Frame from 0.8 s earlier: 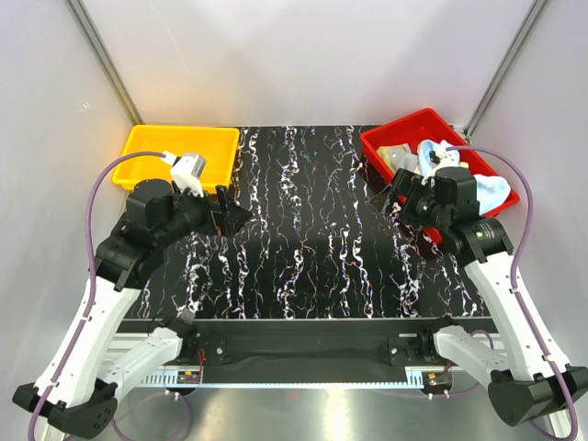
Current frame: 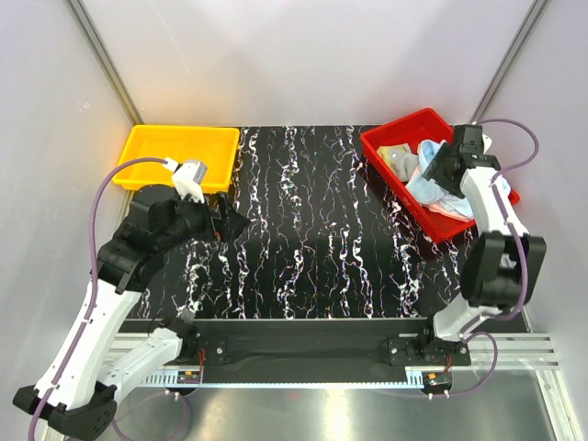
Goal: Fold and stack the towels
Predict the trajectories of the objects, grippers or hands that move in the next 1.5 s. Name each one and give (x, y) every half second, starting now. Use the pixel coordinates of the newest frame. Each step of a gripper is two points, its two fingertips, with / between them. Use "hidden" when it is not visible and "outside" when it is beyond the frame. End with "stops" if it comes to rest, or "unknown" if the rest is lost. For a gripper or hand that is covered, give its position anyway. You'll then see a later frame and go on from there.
light blue towel: (452, 184) (452, 184) (422, 144) (400, 115)
robot's left gripper: (219, 215)/(249, 220) (221, 219)/(250, 223) (222, 213)/(251, 216) (213, 198)/(244, 200)
robot's right gripper: (428, 178)/(449, 190) (429, 183)/(443, 189) (447, 128)/(447, 128) (366, 115)/(366, 115)

